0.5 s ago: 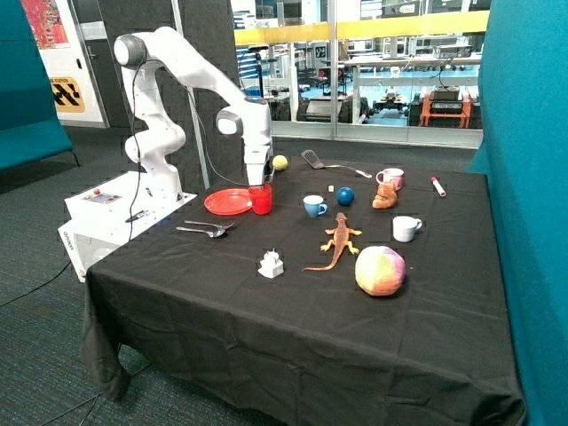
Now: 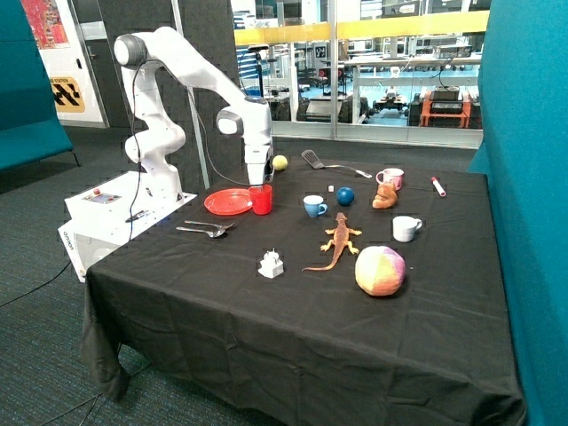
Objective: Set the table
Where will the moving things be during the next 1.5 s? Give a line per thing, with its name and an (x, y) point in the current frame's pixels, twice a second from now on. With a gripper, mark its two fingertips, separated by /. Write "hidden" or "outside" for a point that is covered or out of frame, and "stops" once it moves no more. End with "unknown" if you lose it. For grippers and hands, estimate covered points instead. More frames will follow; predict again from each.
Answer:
gripper: (262, 191)/(263, 188) (263, 189)/(264, 185) (261, 181)/(263, 174) (255, 176)/(257, 169)

